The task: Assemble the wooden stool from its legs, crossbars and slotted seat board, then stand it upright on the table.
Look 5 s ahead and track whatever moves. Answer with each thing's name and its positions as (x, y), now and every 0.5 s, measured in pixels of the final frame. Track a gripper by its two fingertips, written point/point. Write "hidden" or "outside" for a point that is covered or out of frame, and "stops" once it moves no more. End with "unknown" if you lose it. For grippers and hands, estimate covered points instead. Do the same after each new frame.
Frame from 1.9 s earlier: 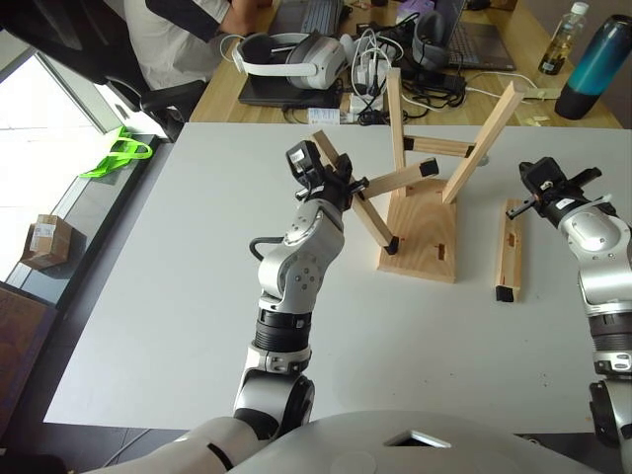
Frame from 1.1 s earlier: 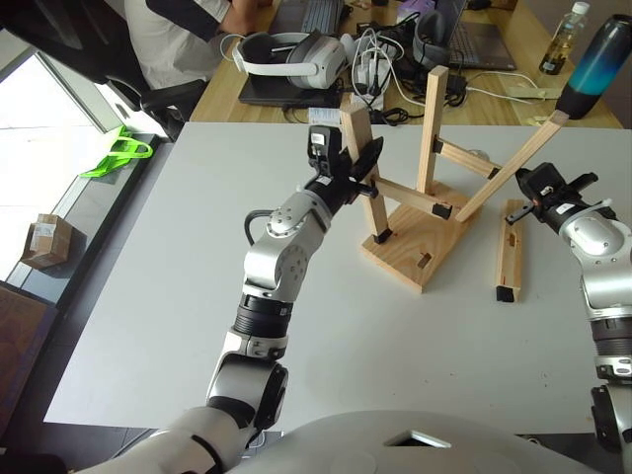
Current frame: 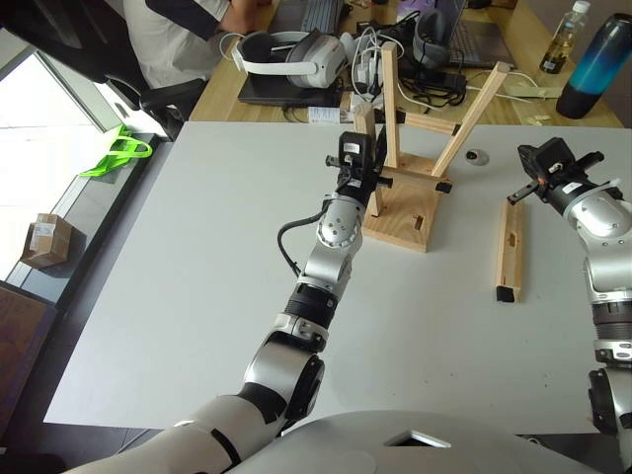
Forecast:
slotted wooden leg: (510, 251) (510, 251) (508, 250) (503, 247) (505, 250) (529, 255) (532, 254) (536, 253) (543, 255) (590, 157) (532, 55)
left gripper: (355, 129)/(384, 124) (318, 87)/(363, 97) (289, 58)/(346, 78) (295, 79)/(347, 95) (300, 86)/(351, 100) (297, 87)/(347, 102) (298, 90)/(345, 105) (298, 93)/(344, 107) (296, 93)/(344, 104) (253, 37)/(310, 41) (354, 0)/(399, 3)
right gripper: (519, 147)/(553, 144) (521, 217)/(556, 217) (523, 262)/(564, 264) (528, 206)/(594, 207) (498, 264)/(541, 269) (520, 270)/(538, 278) (514, 268)/(541, 276) (513, 268)/(544, 275) (527, 276)/(550, 280) (571, 177)/(597, 183) (495, 68)/(527, 57)

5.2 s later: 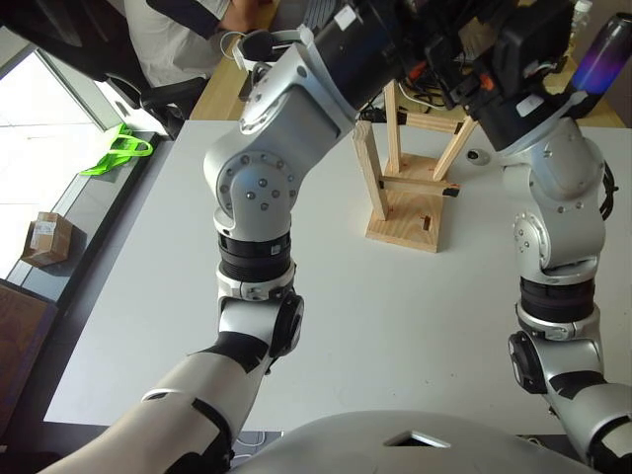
wooden leg with crossbar: (387, 178) (387, 178) (387, 178) (387, 178) (387, 178) (387, 178) (387, 178) (387, 178) (387, 178) (387, 178) (405, 184)
slotted wooden leg: (474, 32) hidden hidden hidden (423, 22) (420, 64) (418, 107) (415, 141) (421, 118) (478, 89) (534, 131)
left gripper: (439, 0)/(474, 5) (425, 0)/(460, 0) (416, 0)/(452, 3) (408, 0)/(444, 5) (400, 0)/(436, 8) (399, 75)/(421, 89) (397, 150)/(406, 169) (396, 210)/(394, 233) (376, 159)/(378, 190) (321, 97)/(340, 127) (321, 140)/(352, 147)
right gripper: (425, 39)/(459, 16) (472, 0)/(528, 0) (444, 10)/(499, 0) (416, 20)/(469, 0) (388, 30)/(439, 0) (378, 84)/(412, 44) (367, 138)/(384, 89) (361, 173)/(365, 125) (387, 119)/(402, 102) (469, 69)/(492, 69) (544, 106)/(563, 116)

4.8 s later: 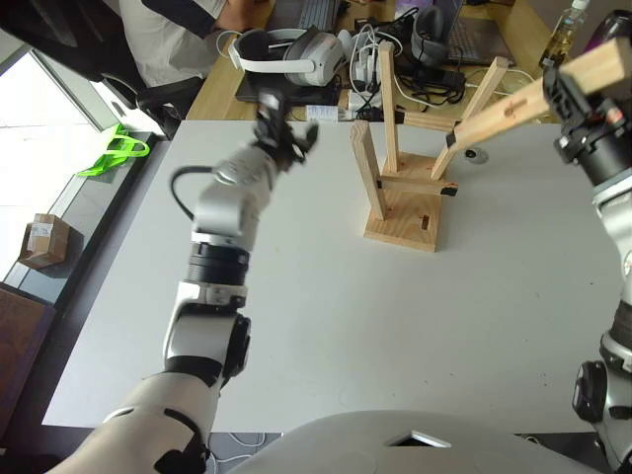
wooden stool seat with two legs: (423, 168) (438, 168) (439, 170) (439, 171) (436, 172) (437, 172) (432, 180) (427, 187) stops
wooden leg with crossbar: (387, 178) (433, 193) (436, 196) (434, 196) (424, 197) (445, 195) (463, 209) (476, 221) (472, 222) (473, 218) (473, 215)
slotted wooden leg: (542, 93) (521, 188) (547, 195) (544, 196) (533, 199) (540, 179) (536, 177) stops
left gripper: (281, 114)/(316, 122) (380, 181)/(405, 183) (375, 176)/(401, 176) (372, 170)/(399, 168) (373, 167)/(397, 164) stops
right gripper: (550, 66)/(570, 77) (535, 165)/(554, 174) (565, 170)/(583, 178) (562, 170)/(580, 178) (549, 177)/(567, 183) (545, 156)/(561, 164) (536, 159)/(550, 161) (528, 162)/(542, 159) (524, 165)/(538, 162) (521, 168)/(534, 168) (518, 171)/(530, 174)

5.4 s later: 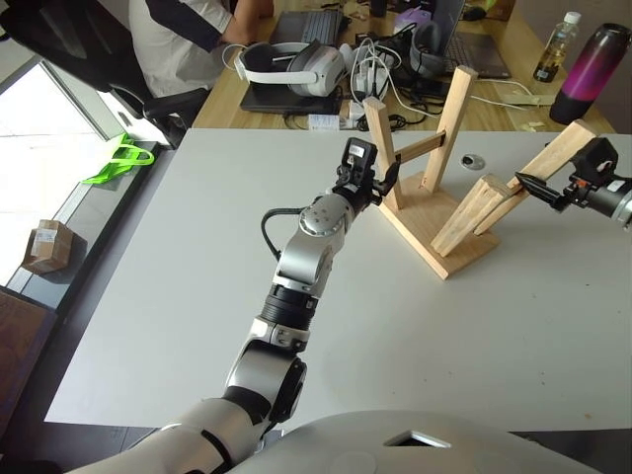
wooden stool seat with two legs: (429, 184) (428, 178) (426, 175) (415, 176) (413, 188) (419, 202) (414, 194) (406, 171) (415, 165) (424, 159) (431, 158)
wooden leg with crossbar: (474, 212) (469, 205) (464, 207) (437, 207) (427, 221) (447, 243) (460, 231) (449, 196) (444, 188) (439, 181) (438, 179)
slotted wooden leg: (536, 175) (532, 166) (532, 171) (510, 182) (509, 197) (530, 211) (525, 188) (500, 151) (504, 155) (508, 158) (512, 165)
left gripper: (374, 164)/(399, 161) (371, 163)/(396, 160) (368, 162)/(394, 158) (309, 120)/(347, 118) (217, 103)/(258, 89) (171, 114)/(210, 92) (187, 116)/(228, 98) (199, 117)/(238, 98) (207, 123)/(245, 105) (214, 129)/(252, 111) (217, 132)/(254, 114)
right gripper: (515, 174)/(526, 179) (556, 58)/(575, 63) (554, 53)/(570, 52) (493, 32)/(536, 30) (441, 92)/(480, 89) (441, 197)/(454, 192) (461, 185)/(472, 182) (461, 120)/(475, 118) (491, 72)/(510, 69) (521, 24)/(544, 20) (536, 56)/(561, 46)

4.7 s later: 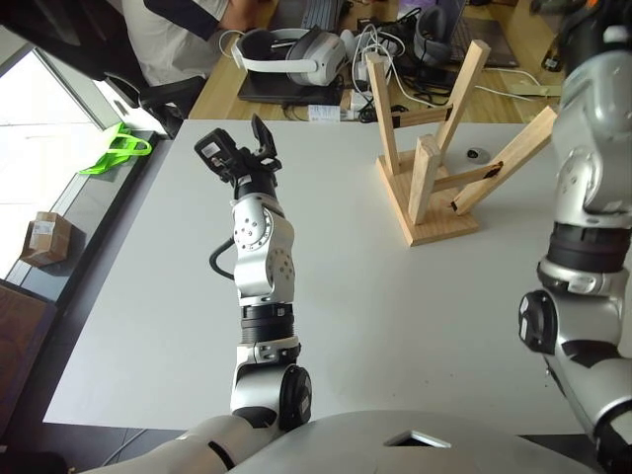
wooden stool seat with two legs: (428, 157) (433, 158) (446, 152) (442, 151) (421, 150) (427, 147) (434, 143) (445, 145) (459, 151) (464, 153) (464, 153)
wooden leg with crossbar: (436, 178) (438, 180) (425, 163) (435, 154) (431, 129) (446, 130) (462, 131) (483, 131) (509, 131) (519, 131) (519, 131)
slotted wooden leg: (510, 160) (513, 168) (510, 164) (512, 157) (491, 94) (502, 90) (513, 86) (518, 83) (519, 79) stops
right gripper: (533, 5)/(558, 0) (538, 91)/(563, 77) (529, 78)/(567, 53) (546, 96)/(580, 91) (530, 60)/(565, 64) (504, 83)/(537, 85) (478, 105)/(508, 106) (470, 120)/(501, 112) (473, 130)/(508, 108) (489, 141)/(503, 117) (498, 148)/(491, 126)

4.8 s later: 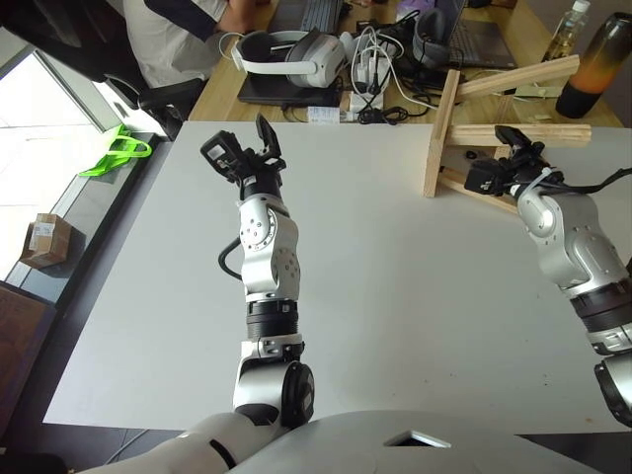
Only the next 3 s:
wooden stool seat with two legs: (464, 153) (464, 153) (465, 152) (469, 125) (477, 106) (487, 105) (497, 104)
wooden leg with crossbar: (519, 131) (519, 131) (521, 131) (534, 120) (523, 125) (490, 146) (457, 167)
slotted wooden leg: (519, 77) (519, 77) (521, 77) (534, 65) (520, 69) (482, 88) (444, 107)
right gripper: (504, 149)/(496, 127) (489, 145)/(483, 123) (478, 144)/(473, 123) (489, 124)/(486, 100) (501, 114)/(513, 92) (504, 119)/(538, 101) (507, 124)/(563, 111)

